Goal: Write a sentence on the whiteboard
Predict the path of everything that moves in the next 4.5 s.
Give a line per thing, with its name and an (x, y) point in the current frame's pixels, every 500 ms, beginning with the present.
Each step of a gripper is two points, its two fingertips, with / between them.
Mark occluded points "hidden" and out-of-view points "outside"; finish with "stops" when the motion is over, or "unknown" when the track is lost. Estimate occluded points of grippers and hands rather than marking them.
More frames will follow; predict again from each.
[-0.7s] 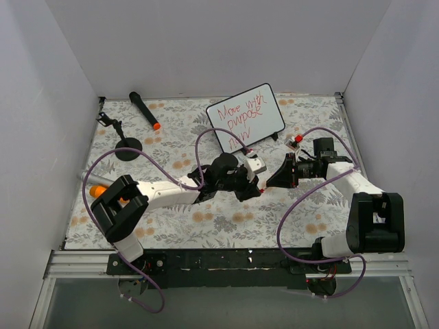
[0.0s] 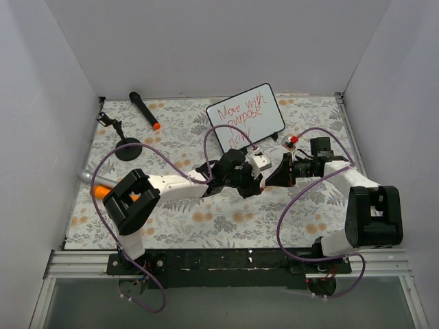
white marker with red ink: (269, 184) (268, 186) (278, 187) (296, 187) (313, 187) stops
red marker cap: (259, 192) (259, 194) (269, 195) (288, 195) (306, 195) (305, 194) stops
robot's left gripper: (261, 189)/(262, 192) (260, 190)/(261, 193) (248, 168)/(258, 185) (206, 152)/(224, 162) (198, 163)/(216, 168) (196, 162)/(213, 166) (194, 157)/(211, 160) (189, 147)/(204, 147) (178, 132)/(195, 131) (165, 133)/(187, 132)
robot's right gripper: (264, 182)/(264, 181) (264, 183)/(264, 182) (270, 182)/(270, 181) (293, 183)/(293, 182) (308, 182)/(313, 181) (318, 172)/(326, 170) (324, 162)/(334, 158) (323, 161)/(336, 154) (329, 150)/(352, 143) (334, 146)/(360, 142)

